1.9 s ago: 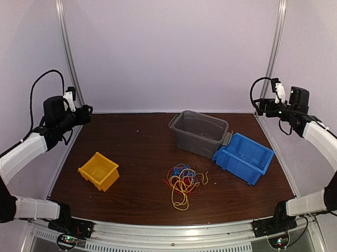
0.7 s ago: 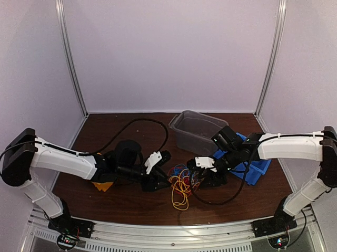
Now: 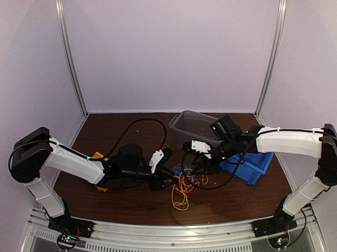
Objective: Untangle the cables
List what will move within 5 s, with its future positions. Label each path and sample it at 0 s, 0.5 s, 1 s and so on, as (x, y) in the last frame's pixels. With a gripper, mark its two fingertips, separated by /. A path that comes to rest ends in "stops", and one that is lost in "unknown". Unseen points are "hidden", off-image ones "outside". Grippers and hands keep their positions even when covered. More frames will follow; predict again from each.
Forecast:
yellow cable: (181, 189) (181, 189) (180, 180) (179, 156) (187, 125) (192, 127) (197, 128) (201, 104) (207, 109) (201, 116) (196, 117)
yellow cable: (186, 185) (186, 185) (187, 184) (188, 178) (186, 174) (185, 173) (183, 177) (177, 177) (176, 180) (175, 183) (175, 184)
blue cable: (189, 176) (189, 176) (187, 175) (189, 177) (187, 171) (191, 170) (193, 170) stops
left gripper: (177, 181)/(174, 174) (182, 179)/(177, 173) (183, 174)/(179, 169) (186, 172)/(184, 170) (180, 177)/(178, 174) (179, 178)/(177, 176) (181, 165)/(177, 158) (189, 160)/(185, 155) (186, 163)/(181, 156) (189, 155)/(182, 148) (196, 148)/(190, 142)
right gripper: (192, 173)/(193, 165) (190, 171)/(191, 168) (183, 155)/(184, 153) (181, 127)/(181, 125) (195, 93)/(196, 91) (201, 95)/(202, 93) (203, 99)/(203, 97) (209, 71)/(209, 69) (213, 74)/(213, 72) (210, 87)/(210, 84) (207, 89)/(208, 87)

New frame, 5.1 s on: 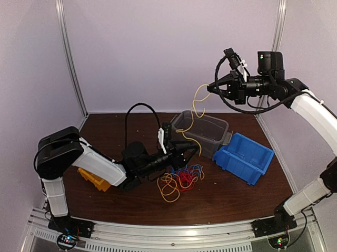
yellow cable: (195, 117) (197, 121) (199, 125) (201, 123) (212, 106) (192, 130) (170, 141) (168, 147) (185, 133) (203, 127) (198, 138)
left gripper: (199, 147)/(193, 142) (198, 143)/(194, 140) (198, 139)/(196, 137) (193, 141)/(192, 140) (185, 160)/(184, 158) (169, 151)/(163, 146) (167, 128)/(158, 123) (167, 135)/(165, 133) (181, 115)/(179, 114) (201, 109)/(198, 106) (189, 110)/(181, 106)
right gripper: (207, 89)/(207, 87) (208, 91)/(209, 89) (210, 93)/(210, 91) (218, 82)/(219, 80) (221, 80)/(221, 78) (201, 101)/(201, 99) (171, 116)/(171, 114) (169, 119)/(169, 116) (200, 113)/(204, 104) (224, 134)/(228, 125) (225, 135)/(230, 127)

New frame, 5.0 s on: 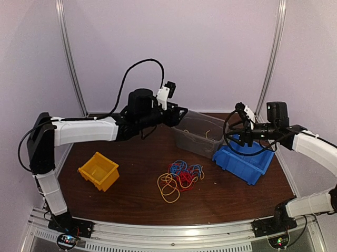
yellow cable: (175, 184) (175, 184) (175, 184) (175, 185) (171, 179) (155, 137) (136, 110) (130, 121) (142, 134) (141, 131) (140, 128)
red cable: (184, 178) (184, 178) (184, 179) (183, 180) (181, 181) (179, 178) (177, 175) (178, 175) (180, 174) stops
left gripper: (187, 110)/(179, 106) (166, 153)/(162, 149) (158, 176)/(156, 173) (158, 185)/(157, 183) (156, 173)/(155, 171) (136, 115)/(135, 113) (118, 71)/(117, 69) (117, 77)/(116, 74) (127, 93)/(126, 90) (129, 87)/(128, 84) (127, 83)/(126, 81)
right gripper: (225, 135)/(230, 127) (200, 159)/(201, 150) (185, 176)/(186, 170) (184, 178)/(184, 173) (183, 180)/(183, 177) (183, 177)/(183, 175) (183, 176)/(183, 174) (182, 169)/(183, 163) (177, 155)/(180, 142) (159, 146)/(162, 136) (153, 145)/(155, 141)

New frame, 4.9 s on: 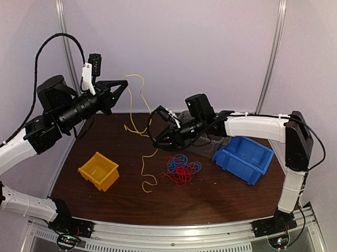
yellow cable: (141, 129) (138, 127) (147, 120) (188, 85) (202, 92) (194, 115) (196, 136) stops
left gripper: (128, 83)/(127, 81) (123, 81)/(122, 79) (123, 98)/(115, 95) (128, 111)/(119, 108) (130, 113)/(121, 109) (129, 113)/(120, 110) (132, 118)/(123, 114) (134, 120)/(125, 116) stops
right gripper: (153, 145)/(155, 141) (153, 143)/(153, 141) (167, 100)/(168, 98) (200, 56)/(200, 54) (214, 50)/(214, 48) (211, 86)/(212, 83) (207, 112)/(208, 109) (203, 126)/(205, 123) (193, 138)/(195, 135) (191, 137)/(192, 135) (192, 131)/(193, 129)

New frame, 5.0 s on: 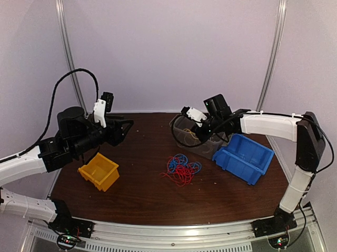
blue cable: (177, 163) (177, 163) (177, 163) (177, 163) (177, 163) (177, 163) (177, 163) (177, 163) (177, 162) (178, 157) (179, 145)
left gripper: (133, 122)/(124, 118) (137, 125)/(127, 121) (139, 125)/(130, 121) (139, 125)/(129, 122) (141, 131)/(132, 127) (153, 151)/(146, 146) (161, 159)/(154, 155) (165, 161)/(160, 158) (168, 162)/(164, 159) (174, 159)/(167, 154) (185, 157)/(182, 154)
right gripper: (192, 131)/(193, 129) (195, 125)/(196, 123) (192, 140)/(194, 138) (193, 137)/(194, 134) (194, 134)/(196, 131) (191, 149)/(193, 142) (188, 153)/(190, 147) (185, 156)/(187, 152) (183, 155)/(184, 153) (182, 146)/(182, 144) (181, 129)/(182, 127)

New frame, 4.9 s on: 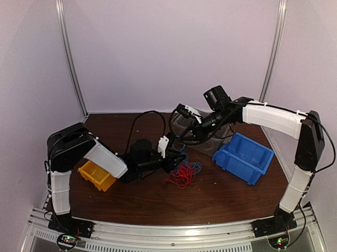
blue cable: (179, 151) (181, 118) (183, 105) (198, 91) (212, 79) (202, 90) (203, 100) (224, 106) (233, 109) (244, 114) (248, 133)
blue cable: (192, 167) (191, 163) (191, 164) (192, 159) (189, 163) (186, 161) (185, 158) stops
red cable: (181, 175) (182, 174) (182, 175) (186, 169) stops
left gripper: (186, 156)/(182, 153) (182, 161)/(181, 160) (181, 163)/(180, 162) (185, 157)/(183, 155) (181, 164)/(180, 162) (174, 157)/(171, 154) (169, 151)/(163, 146) (164, 149)/(157, 143) (160, 148)/(153, 142) (157, 147)/(150, 141) (158, 149)/(150, 143)
right gripper: (180, 139)/(180, 137) (187, 87)/(188, 84) (192, 68)/(192, 65) (212, 44)/(213, 42) (225, 36)/(225, 34) (213, 51)/(214, 49) (213, 62)/(213, 60) (233, 68)/(233, 65) (244, 73)/(244, 71) (256, 81)/(257, 79) (257, 109)/(258, 107)

